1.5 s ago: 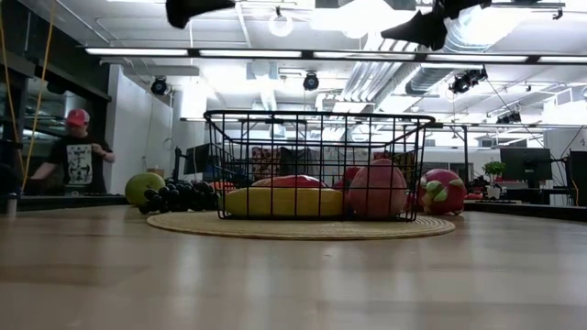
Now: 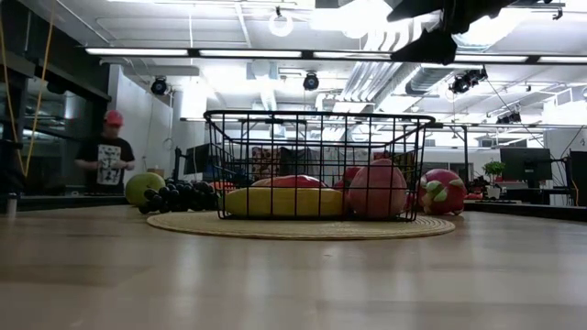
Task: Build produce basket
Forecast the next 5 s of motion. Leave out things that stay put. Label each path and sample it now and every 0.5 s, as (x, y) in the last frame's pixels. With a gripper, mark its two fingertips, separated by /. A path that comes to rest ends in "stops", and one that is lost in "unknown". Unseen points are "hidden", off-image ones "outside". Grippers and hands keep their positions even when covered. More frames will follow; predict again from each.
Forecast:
dark green avocado: hidden hidden hidden (18, 33) hidden (260, 1) (260, 4) (260, 4) (265, 45) (271, 96) (274, 129)
robot's left gripper: outside outside outside outside (206, 7)/outside outside (259, 16)/outside (259, 14)/outside (260, 7)/outside (285, 81)/(299, 63) (262, 134)/(272, 126)
robot's right gripper: (386, 23)/(390, 58) (386, 24)/(391, 59) (388, 30)/(393, 64) (389, 31)/(394, 64) (389, 31)/(394, 65) (387, 27)/(393, 63) (381, 12)/(386, 50) stops

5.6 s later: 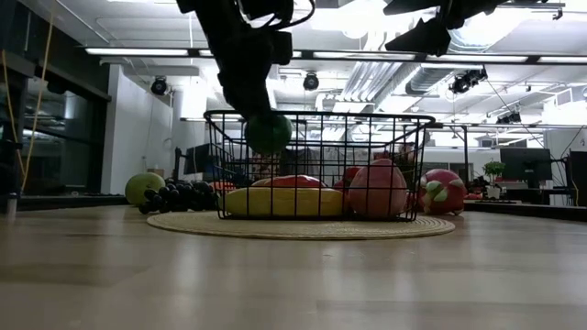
dark green avocado: (269, 132) (269, 148) (253, 170) stops
light green pear: (146, 190) (146, 190) (146, 190) (146, 190) (146, 190) (146, 190) (146, 190) (150, 190) (158, 190) (162, 189) (175, 169)
robot's left gripper: (264, 133)/(269, 126) (261, 147)/(265, 137) (250, 132)/(251, 118) (264, 23)/outside (228, 25)/outside (182, 102)/(209, 94) (141, 165)/(167, 176) (140, 178)/(167, 192) (145, 182)/(169, 198) (155, 183)/(180, 196) (162, 177)/(183, 186)

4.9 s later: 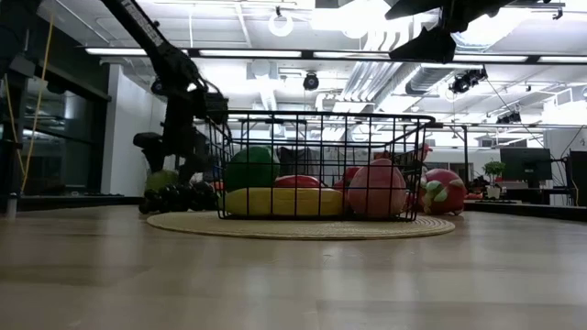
light green pear: (164, 186) (218, 103) (237, 3) (234, 1) (238, 5) (276, 58) (305, 119) (311, 138) (314, 140) (316, 159) (317, 167)
robot's left gripper: (157, 183)/(178, 193) (205, 117)/(226, 111) (232, 6)/outside outside outside (272, 45)/(281, 18) (304, 129)/(314, 129) (311, 134)/(323, 135) (313, 132)/(328, 130) (308, 135)/(325, 134) (305, 115)/(318, 108)

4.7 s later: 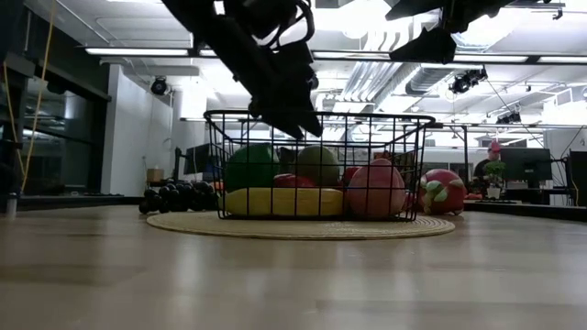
robot's left gripper: (304, 137)/(322, 136) (302, 79)/(310, 51) outside (216, 7)/outside (217, 11)/outside stops

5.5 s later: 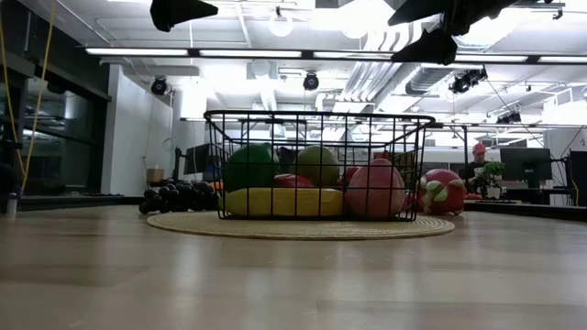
bunch of dark grapes: (179, 197) (179, 197) (179, 197) (178, 197) (177, 197) (176, 197) (177, 160) (192, 71) (208, 1) (230, 8) (279, 42)
robot's left gripper: (218, 9)/outside (218, 9)/outside (203, 57)/(218, 32) (187, 157)/(200, 147) (184, 207)/(192, 202) (177, 208)/(185, 213) (179, 191)/(184, 195) (200, 87)/(207, 82) outside outside (281, 44)/(287, 35)

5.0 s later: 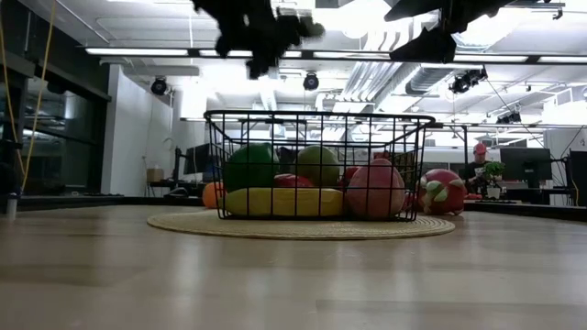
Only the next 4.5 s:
bunch of dark grapes: (279, 42) (283, 102) (288, 161) stops
robot's left gripper: (281, 44)/(287, 35) (276, 144)/(283, 142) (275, 142)/(288, 135) (266, 80)/(278, 59) outside outside outside stops
robot's right gripper: (383, 23)/(390, 57) (383, 23)/(390, 57) (383, 23)/(390, 57) (383, 23)/(390, 57) (383, 23)/(390, 57) (379, 20)/(390, 57) (430, 108)/(471, 117) (424, 159)/(465, 170) (420, 191)/(461, 199) (425, 191)/(455, 196)

